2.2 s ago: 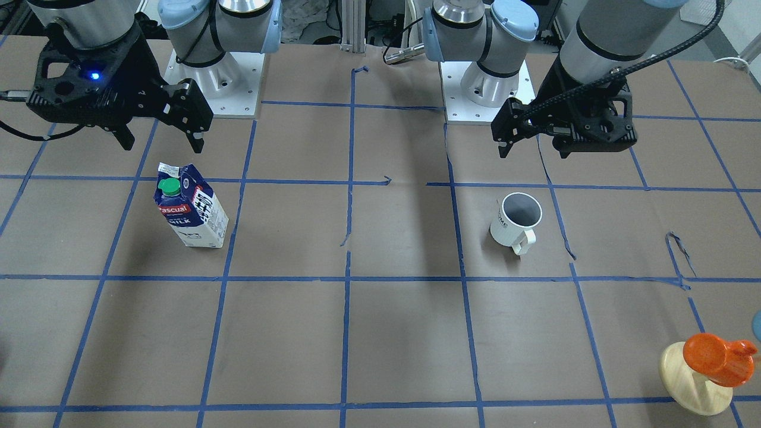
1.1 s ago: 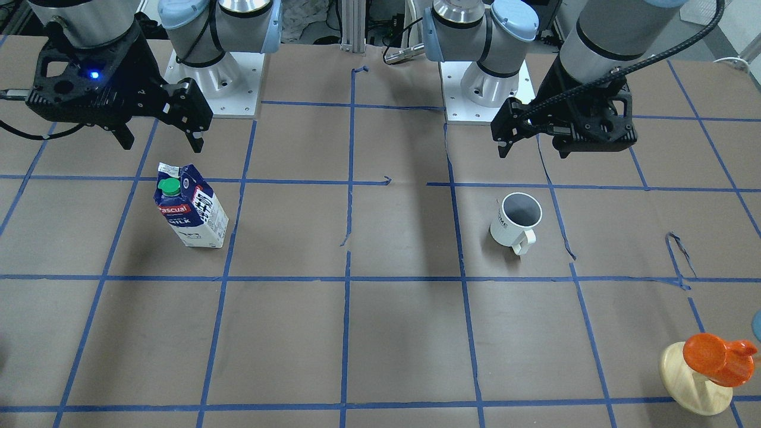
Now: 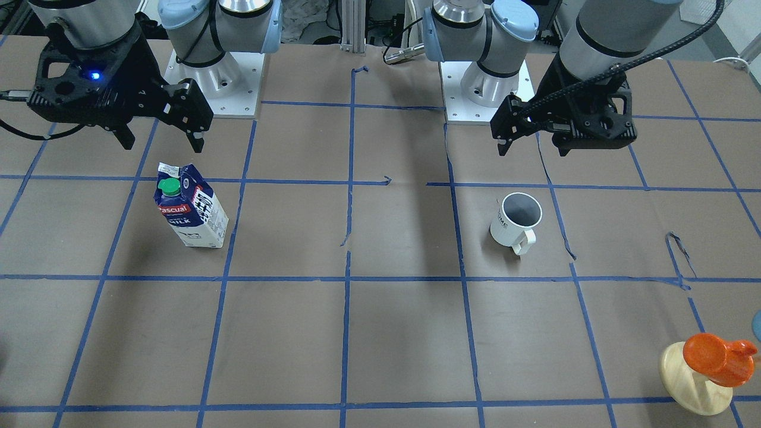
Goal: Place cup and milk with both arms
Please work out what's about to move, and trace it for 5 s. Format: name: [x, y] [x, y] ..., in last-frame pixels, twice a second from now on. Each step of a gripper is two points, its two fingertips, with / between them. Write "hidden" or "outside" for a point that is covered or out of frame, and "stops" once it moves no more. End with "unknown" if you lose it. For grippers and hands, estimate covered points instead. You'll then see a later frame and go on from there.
white mug: [516, 221] [516, 221] [516, 221] [516, 221] [516, 221] [516, 221] [516, 222] [517, 225] [517, 228] [510, 236] [484, 259]
robot's left gripper: [559, 155]/[505, 155] [559, 154]/[505, 154] [561, 153]/[506, 154] [621, 156]/[567, 167] [601, 192]/[557, 202] [576, 198]/[535, 204] [559, 210]/[519, 208] [559, 216]/[522, 214] [542, 219]/[527, 218] [542, 226]/[540, 226] [548, 238]/[546, 239]
robot's right gripper: [198, 149]/[135, 146] [198, 149]/[135, 146] [198, 150]/[135, 146] [199, 150]/[136, 147] [200, 150]/[137, 147] [203, 153]/[141, 152] [203, 156]/[144, 157] [202, 167]/[148, 167] [191, 173]/[142, 171] [192, 183]/[151, 180] [194, 190]/[159, 188]

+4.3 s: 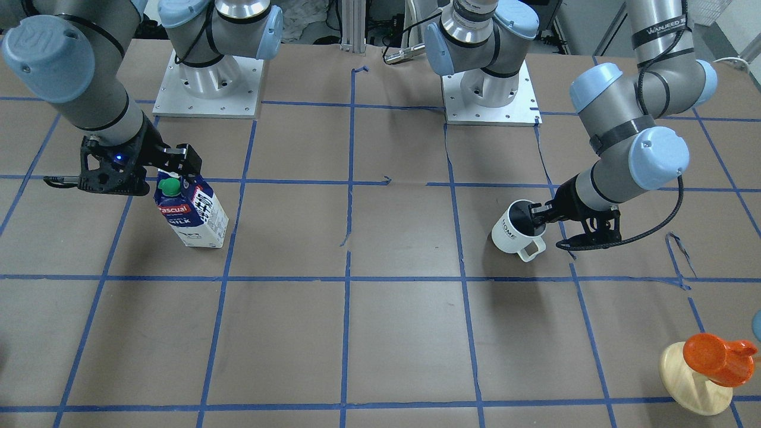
blue and white milk carton: [191, 207] [189, 209] [187, 211] [187, 217] [193, 239] [200, 262] [210, 284] [255, 307] [288, 321] [306, 323] [303, 323]
white mug: [517, 229] [491, 252] [466, 275] [439, 296] [411, 306] [383, 316] [358, 325] stops
robot's left gripper: [538, 223]/[536, 223] [551, 232]/[549, 233] [520, 257]/[518, 257] [450, 286]/[448, 287] [393, 307]/[391, 308] [374, 309]/[369, 312] [402, 293]/[369, 318] [477, 276]/[433, 298] [529, 243]/[480, 262] [564, 213]/[513, 227] [557, 189]/[505, 197]
robot's right gripper: [191, 179]/[147, 176] [194, 189]/[158, 187] [189, 190]/[165, 189] [179, 190]/[157, 189] [186, 193]/[163, 193] [193, 216]/[168, 217] [203, 260]/[178, 262] [259, 297]/[234, 297] [300, 303]/[276, 302] stops

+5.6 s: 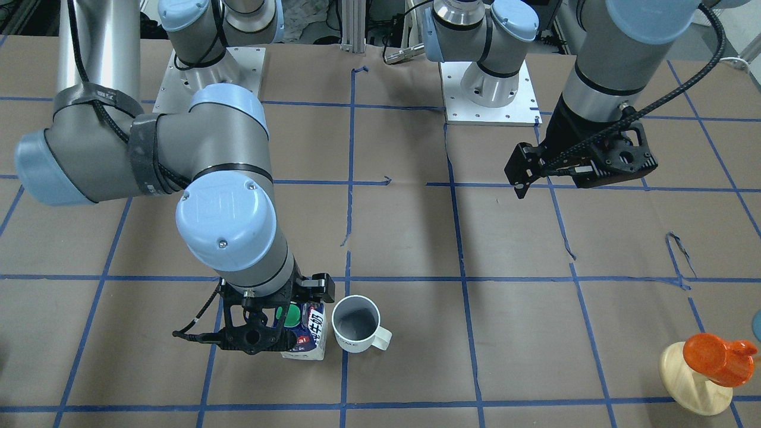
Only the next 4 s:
robot's left gripper: [574, 187]/[521, 197] [574, 186]/[521, 195] [559, 183]/[506, 190] [555, 181]/[502, 187] [554, 180]/[502, 187] [554, 180]/[502, 187] [554, 180]/[502, 186] [556, 175]/[502, 178] [558, 169]/[503, 171]
robot's right gripper: [312, 299]/[261, 298] [269, 248]/[205, 247] [221, 167]/[157, 169] [217, 158]/[152, 160] stops

